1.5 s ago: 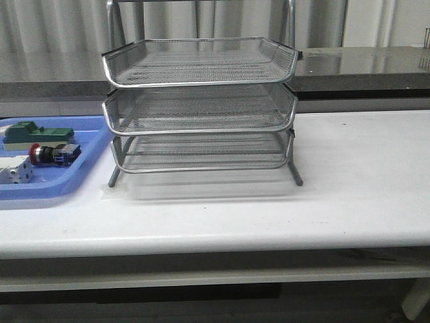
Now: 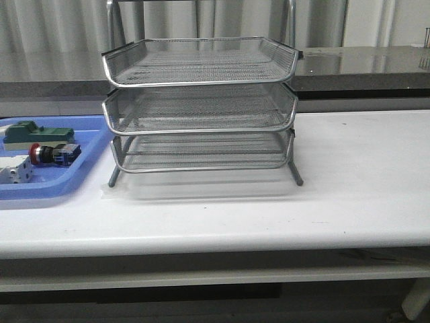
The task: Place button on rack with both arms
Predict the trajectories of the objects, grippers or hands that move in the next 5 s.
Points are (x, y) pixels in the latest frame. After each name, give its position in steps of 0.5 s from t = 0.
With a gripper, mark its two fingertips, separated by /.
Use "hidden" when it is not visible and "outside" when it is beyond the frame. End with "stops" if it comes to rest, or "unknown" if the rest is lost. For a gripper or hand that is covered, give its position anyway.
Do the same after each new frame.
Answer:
silver mesh tray: (200, 109) (200, 109) (200, 109) (200, 109) (200, 109) (200, 109) (200, 109) (199, 109) (199, 110) (198, 117) (197, 124)
robot's right gripper: outside outside outside (380, 73)/(417, 105) (294, 90)/(317, 119) (272, 117)/(292, 143) (265, 117)/(283, 142) (268, 121)/(279, 136) (270, 122)/(275, 130) (270, 141)/(275, 149) (290, 160)/(296, 168)

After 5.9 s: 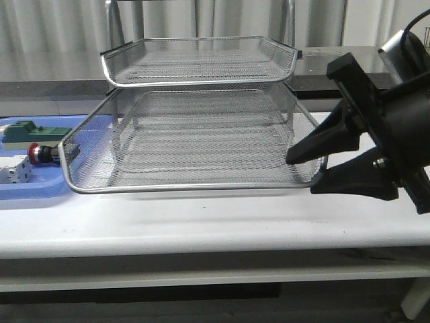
robot's right gripper: (291, 161)/(309, 185) (282, 167)/(316, 205) (330, 159)/(373, 190) outside outside outside outside stops

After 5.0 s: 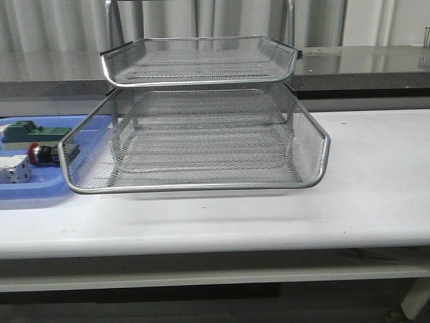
robot's left gripper: outside outside outside outside outside outside/(27, 79) (23, 111)/(45, 126) (27, 108)/(49, 123) (33, 101)/(56, 116) (38, 124)/(59, 139) (43, 140)/(62, 156)

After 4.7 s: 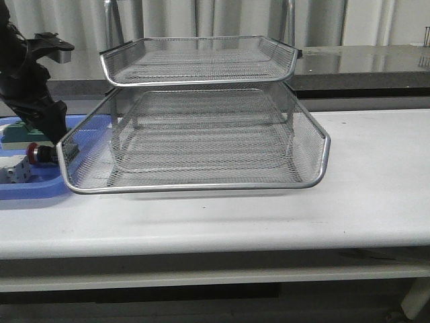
red push button switch: (54, 154) (54, 154) (54, 155) (53, 155) (51, 129) (46, 85) (51, 49) (57, 15) (122, 41) (192, 98) (211, 128)
robot's left gripper: (39, 123)/(60, 139) (48, 144)/(67, 161) (56, 150)/(74, 167) (63, 155)/(72, 165) (61, 130)/(69, 138) (55, 85)/(63, 93) (34, 32)/(43, 39) outside (154, 19)/(162, 23) (212, 110)/(220, 116) (214, 114)/(226, 123)

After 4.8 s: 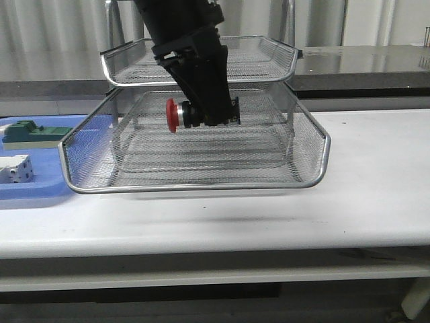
red push button switch: (203, 114) (224, 149) stops
robot's left gripper: (216, 115)/(224, 122) (213, 114)/(227, 124) (211, 85)/(228, 93) (132, 37)/(151, 37) outside outside outside outside outside stops

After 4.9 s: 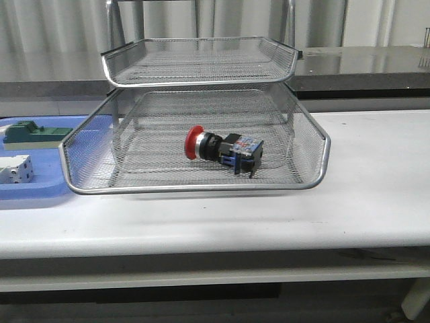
red push button switch: (224, 149) (224, 149) (224, 149) (225, 148) (215, 134) (216, 114) (214, 108) stops
silver mesh tray: (196, 139) (196, 139) (196, 139) (197, 138) (197, 126) (200, 112) (200, 107) stops
robot's right gripper: outside (333, 157)/(333, 157) (252, 238)/(252, 238) (238, 229)/(238, 229) (219, 204)/(219, 204) (198, 164)/(198, 164) (214, 152)/(214, 152) (215, 139)/(215, 139) (259, 86)/(259, 86) (408, 35)/(408, 35) outside

